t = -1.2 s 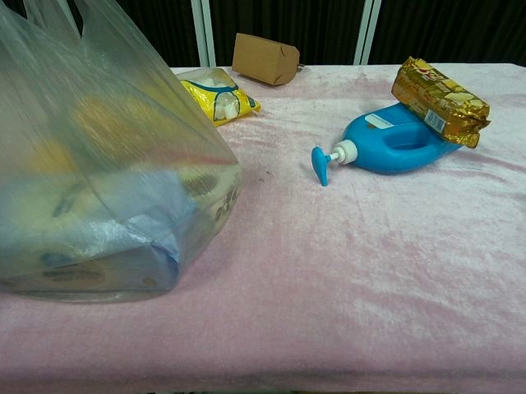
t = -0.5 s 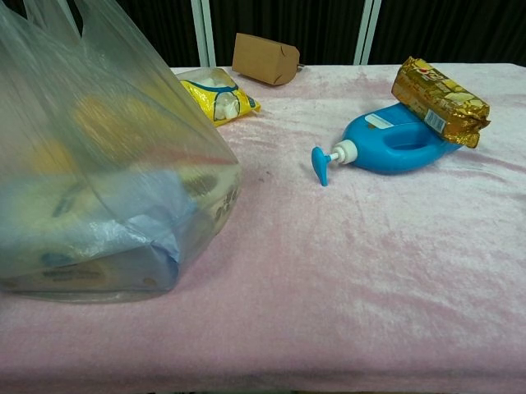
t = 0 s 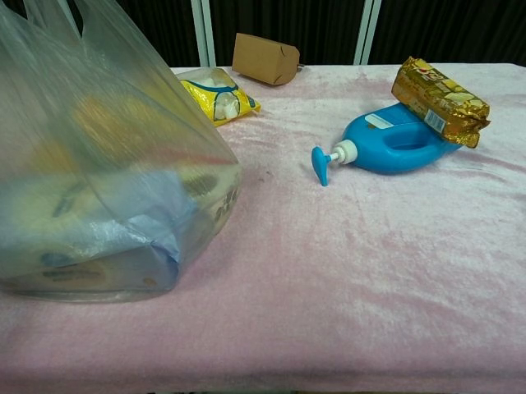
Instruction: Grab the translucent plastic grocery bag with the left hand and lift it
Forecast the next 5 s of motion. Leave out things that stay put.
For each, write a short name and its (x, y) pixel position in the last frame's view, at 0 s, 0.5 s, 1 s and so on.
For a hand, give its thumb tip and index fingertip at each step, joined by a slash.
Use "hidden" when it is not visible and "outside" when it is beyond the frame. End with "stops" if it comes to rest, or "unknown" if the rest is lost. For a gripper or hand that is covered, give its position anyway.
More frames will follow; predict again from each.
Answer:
translucent plastic grocery bag: (103, 164) (103, 164) (103, 164) (103, 163) (104, 163) (105, 163) (108, 158) (113, 153) (118, 149) (133, 148) (208, 139)
left robot hand: outside outside outside outside outside outside (119, 26)/(93, 36) (159, 7)/(134, 24) (163, 12)/(142, 22) outside outside

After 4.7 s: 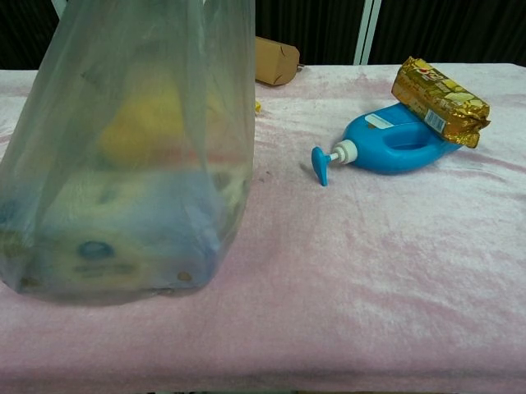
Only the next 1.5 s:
translucent plastic grocery bag: (138, 148) (243, 135) (206, 127) (207, 133)

